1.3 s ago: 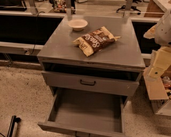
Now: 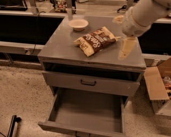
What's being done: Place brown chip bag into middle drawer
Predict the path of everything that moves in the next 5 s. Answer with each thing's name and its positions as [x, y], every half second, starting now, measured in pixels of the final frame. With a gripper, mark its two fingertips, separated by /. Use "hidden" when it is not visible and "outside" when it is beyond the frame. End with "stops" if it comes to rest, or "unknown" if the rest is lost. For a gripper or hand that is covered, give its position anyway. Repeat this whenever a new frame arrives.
brown chip bag: [96, 41] [96, 41] [96, 41] [97, 42] [99, 43] [111, 48] [122, 54] [119, 64] [113, 71] [107, 81] [105, 100]
robot gripper: [113, 21]/[121, 59] [97, 21]/[106, 53] [89, 29]/[98, 53] [90, 35]/[95, 48] [91, 40]/[93, 42] [102, 35]/[103, 38] [110, 37]/[112, 40] [107, 44]/[109, 47] [102, 51]/[104, 55] [97, 64]/[99, 67] [95, 86]/[97, 89]

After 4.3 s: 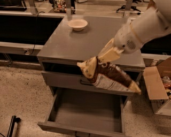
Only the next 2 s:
brown chip bag: [108, 75] [106, 94] [103, 112] [104, 119] [103, 119]
robot gripper: [98, 56]/[100, 60] [96, 79]/[98, 82] [94, 101]/[96, 104] [97, 106]/[99, 109] [98, 106]/[99, 108]

